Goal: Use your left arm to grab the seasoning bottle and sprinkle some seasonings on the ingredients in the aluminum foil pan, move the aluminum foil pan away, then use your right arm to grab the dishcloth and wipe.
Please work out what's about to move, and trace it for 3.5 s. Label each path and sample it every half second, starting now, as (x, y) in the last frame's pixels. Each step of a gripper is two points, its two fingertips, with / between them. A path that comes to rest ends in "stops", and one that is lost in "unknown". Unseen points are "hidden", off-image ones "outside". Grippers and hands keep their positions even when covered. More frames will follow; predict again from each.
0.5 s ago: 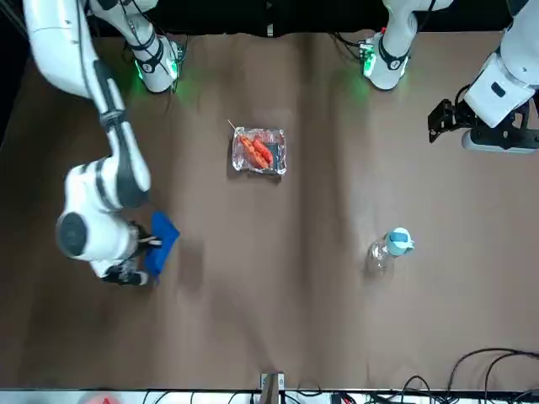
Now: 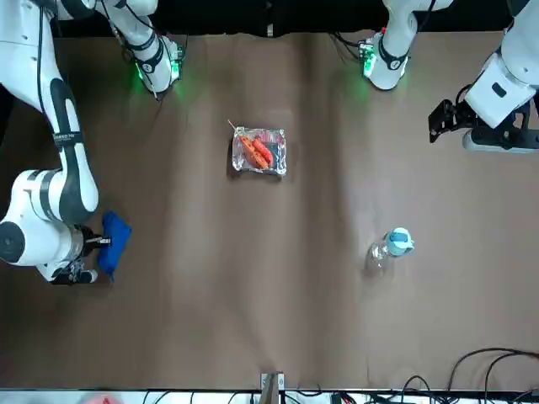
blue dishcloth: (113, 242) (118, 241) (123, 240) stops
left gripper: (110, 243)/(110, 239) (116, 242)/(116, 238) (120, 242)/(120, 237) (118, 244)/(121, 236) (109, 237)/(111, 231) (102, 205)/(104, 199) (96, 173)/(98, 167) (93, 156)/(94, 150)

